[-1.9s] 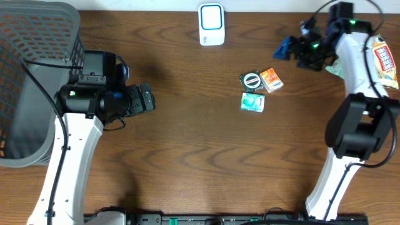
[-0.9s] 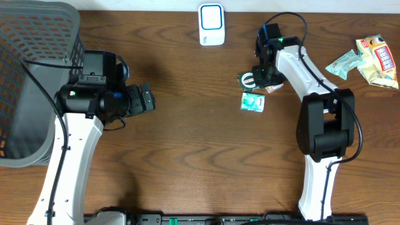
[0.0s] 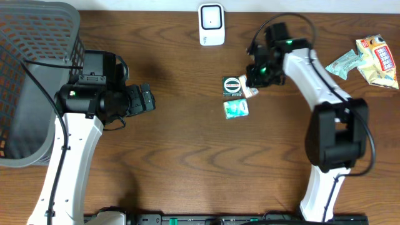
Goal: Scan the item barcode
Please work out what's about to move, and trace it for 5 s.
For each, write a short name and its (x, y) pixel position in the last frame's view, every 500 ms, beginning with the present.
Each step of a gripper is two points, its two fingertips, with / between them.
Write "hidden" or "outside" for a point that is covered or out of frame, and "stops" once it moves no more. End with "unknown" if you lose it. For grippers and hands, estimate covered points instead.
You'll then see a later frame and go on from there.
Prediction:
orange tissue pack: (249, 86) (238, 91) (237, 92) (237, 92) (237, 92) (241, 89) (257, 84) (281, 86) hidden hidden (260, 92)
robot's right gripper: (247, 83)/(247, 83) (247, 90)/(247, 90) (266, 91)/(269, 94) (251, 76)/(261, 79) (231, 88)/(249, 87) (238, 89)/(238, 89) (272, 68)/(272, 68) (283, 84)/(285, 84) (248, 90)/(262, 87) (252, 76)/(271, 75) (261, 81)/(282, 83)

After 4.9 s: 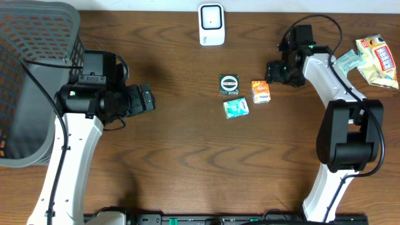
orange tissue pack: (261, 91) (259, 92) (241, 89) (232, 83) (228, 84) (220, 87) (220, 87) (220, 87) (217, 93) (237, 85) hidden
teal tissue pack: (236, 108) (236, 108) (225, 109) stops
dark green box with white ring: (229, 84) (229, 84) (221, 82) stops
robot's right gripper: (266, 78)/(286, 79) (259, 85)/(269, 86) (243, 82)/(243, 82) (235, 74)/(235, 74) (227, 77)/(227, 77) (221, 79)/(221, 79) (221, 79)/(221, 79) (221, 79)/(221, 79) (211, 90)/(211, 90) (240, 73)/(240, 73) (233, 25)/(233, 25)

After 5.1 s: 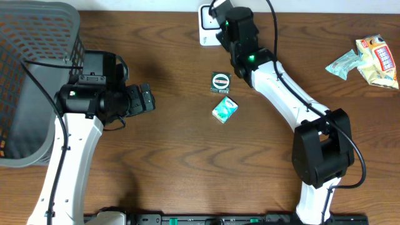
orange tissue pack: hidden hidden hidden hidden hidden hidden hidden hidden (339, 58) (324, 52) (321, 47)
robot's right gripper: (232, 16)/(232, 16) outside (211, 5)/(211, 5) (213, 15)/(213, 15) (217, 9)/(217, 9) (217, 15)/(217, 15) outside (330, 26)/(330, 26) (336, 43)/(368, 46) (289, 40)/(315, 40) (227, 60)/(249, 53)

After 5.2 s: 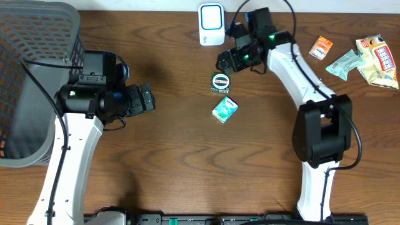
teal tissue pack: (225, 109) (225, 109) (225, 109) (225, 109) (225, 109) (227, 110) (231, 112) (233, 114) (235, 114) (239, 122) (243, 129)
robot's right gripper: (217, 67)/(240, 57) (204, 78)/(226, 66) (199, 101)/(221, 90) (213, 94)/(241, 91) (218, 92)/(231, 92) (208, 105)/(222, 102) (215, 107)/(229, 104) (222, 108)/(238, 103) (230, 104)/(241, 101) (237, 114)/(249, 111) (236, 126)/(252, 120)

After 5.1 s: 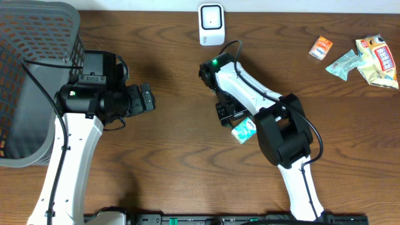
teal tissue pack: (244, 130) (244, 131) (245, 129) (241, 120) (239, 116) (224, 114) (227, 110) stops
robot's right gripper: (233, 127)/(250, 121) (235, 139)/(254, 131) (237, 135)/(252, 128) (232, 122)/(243, 116) (229, 126)/(251, 113) (209, 118)/(221, 115) (223, 112)/(223, 112) (230, 101)/(230, 101) (214, 95)/(232, 96) (225, 105)/(234, 106) (223, 102)/(223, 102)

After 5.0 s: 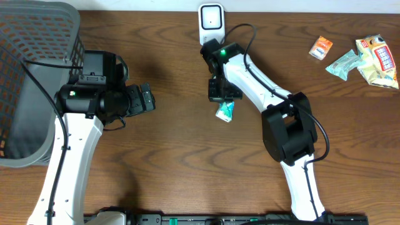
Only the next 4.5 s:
teal tissue pack: (226, 109) (193, 104) (197, 121) (212, 118) (218, 117) (218, 118) (215, 120) (218, 102) (222, 79) (223, 72)
robot's right gripper: (223, 102)/(223, 102) (189, 97)/(189, 97) (194, 114)/(194, 114) (219, 108)/(222, 108) (228, 109)/(237, 111) (216, 115)/(224, 113) (218, 118)/(218, 118) (213, 102)/(213, 102) (227, 73)/(227, 73) (226, 70)/(226, 70)

